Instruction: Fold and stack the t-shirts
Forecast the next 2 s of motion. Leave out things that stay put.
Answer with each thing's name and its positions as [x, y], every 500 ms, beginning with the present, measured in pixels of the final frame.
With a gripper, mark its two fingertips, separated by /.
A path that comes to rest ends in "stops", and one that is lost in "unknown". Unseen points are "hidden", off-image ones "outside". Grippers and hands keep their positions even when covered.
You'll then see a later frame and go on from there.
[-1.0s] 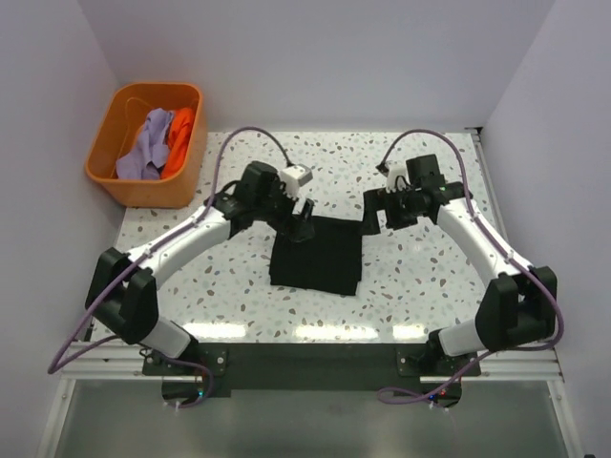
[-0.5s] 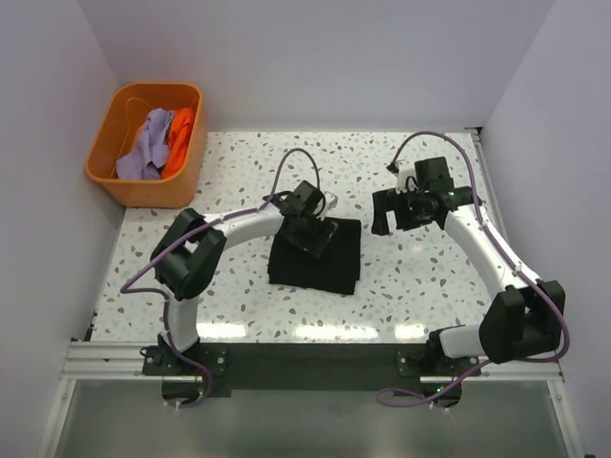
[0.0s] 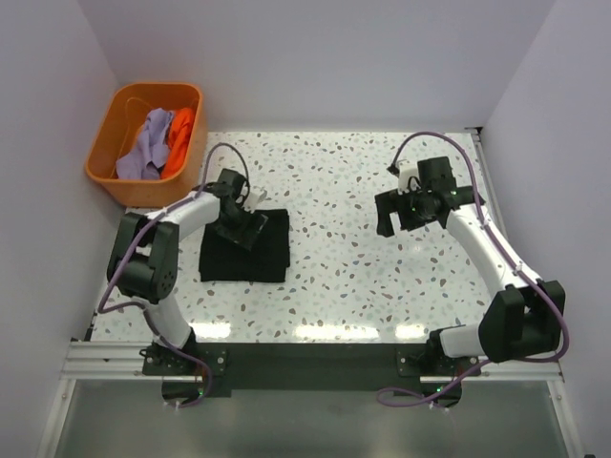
folded black t-shirt: [245, 246] [192, 265] [167, 273] [158, 274] [156, 275]
robot's left gripper: [224, 238]/[249, 251] [169, 260]/[195, 271] [142, 264]/[165, 279] [130, 265]/[155, 279] [120, 190]/[153, 207]

